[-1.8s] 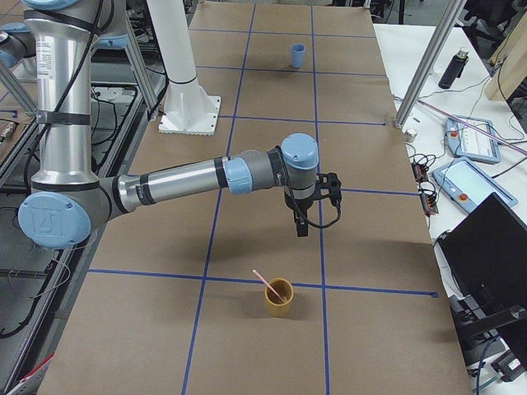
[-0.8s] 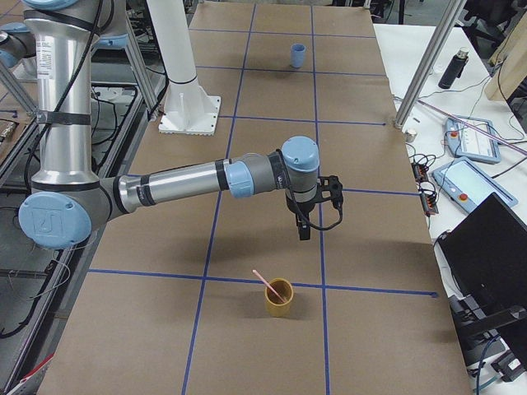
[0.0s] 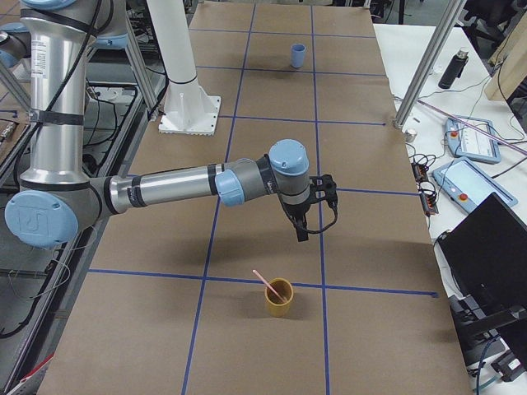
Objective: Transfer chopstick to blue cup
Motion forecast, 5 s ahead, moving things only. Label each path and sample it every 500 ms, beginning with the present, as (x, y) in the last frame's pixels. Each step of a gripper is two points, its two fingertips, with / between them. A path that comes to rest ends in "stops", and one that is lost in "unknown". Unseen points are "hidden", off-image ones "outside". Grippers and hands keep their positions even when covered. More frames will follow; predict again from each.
blue cup: (297, 55) (297, 55) (297, 55) (297, 55) (297, 55) (297, 55) (298, 55) (299, 55) (300, 60) (302, 80) (304, 101)
robot's left gripper: outside/(300, 5) outside/(300, 5) (302, 5)/(300, 10) (297, 20)/(295, 26) (299, 34)/(299, 41) (301, 40)/(302, 47) (299, 46)/(298, 53) (297, 51)/(297, 53) (299, 53)/(299, 53) (299, 72)/(299, 73) (300, 97)/(300, 97)
robot's right gripper: (298, 212)/(303, 238) (297, 212)/(301, 240) (302, 211)/(306, 238) (305, 207)/(310, 234) stops

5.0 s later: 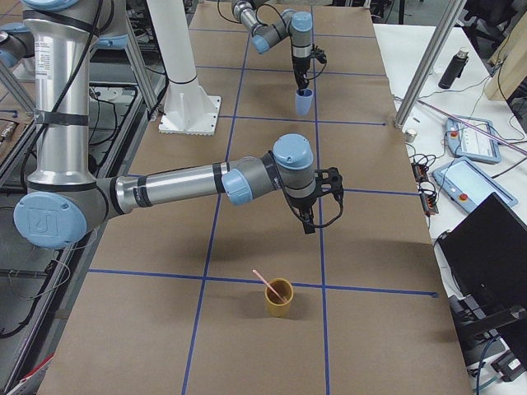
blue cup: (304, 101) (302, 105) (300, 110) stops
pink chopstick: (271, 287) (271, 287) (271, 287) (271, 287) (271, 287) (271, 287) (271, 287) (271, 287) (271, 287) (276, 278) (282, 263)
yellow cup: (278, 297) (278, 297) (278, 297) (278, 297) (278, 297) (278, 297) (278, 297) (278, 297) (278, 297) (285, 295) (295, 291)
robot's left gripper: (300, 97)/(300, 97) (296, 108)/(297, 108) (296, 107)/(296, 108) (294, 104)/(297, 109) (292, 93)/(299, 103) (291, 63)/(295, 72) (291, 52)/(293, 61) (290, 53)/(293, 63) (290, 54)/(293, 63) (291, 54)/(293, 64) (293, 58)/(296, 68)
robot's right gripper: (305, 204)/(310, 230) (304, 205)/(309, 231) (303, 206)/(308, 232) (302, 206)/(308, 231) (302, 205)/(308, 231) (304, 202)/(307, 228) (281, 227)/(282, 255) (266, 250)/(265, 278) (261, 266)/(260, 281) (258, 277)/(257, 280) (264, 252)/(264, 255)

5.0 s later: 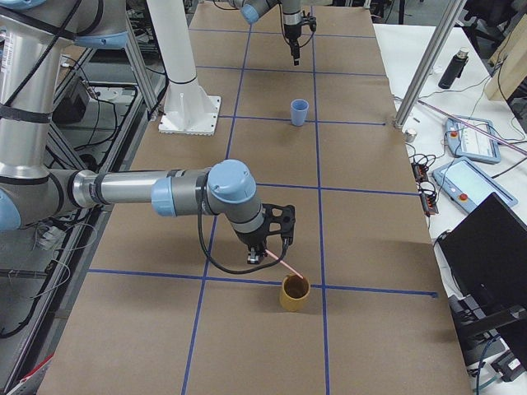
pink chopstick: (282, 263) (291, 211) (298, 162) (301, 119) (304, 77) (303, 78) (300, 88) hidden hidden hidden (307, 105)
robot's left gripper: (293, 58)/(296, 68) (295, 56)/(298, 65) (299, 38)/(301, 45) (303, 18)/(302, 26) (301, 12)/(300, 20) stops
robot's right gripper: (264, 252)/(264, 255) (261, 201)/(261, 204) (289, 139)/(288, 141) (289, 86)/(288, 88) (296, 58)/(295, 59) (295, 63)/(294, 64) (293, 73)/(292, 74) (295, 80)/(293, 83) (303, 84)/(295, 96) (316, 113)/(306, 133) (315, 170)/(312, 194)

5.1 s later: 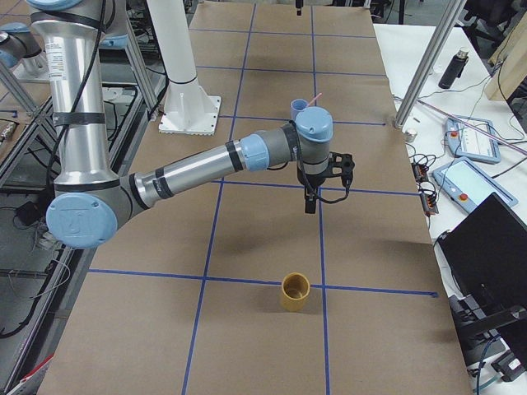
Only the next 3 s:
robot's left gripper: (300, 10)/(298, 18) outside/(296, 5) outside/(295, 1) stops
robot's right gripper: (311, 185)/(310, 210) (296, 213)/(299, 240) (295, 216)/(298, 243) (295, 215)/(298, 242) (297, 211)/(301, 239) (302, 207)/(306, 234) (303, 205)/(308, 232)

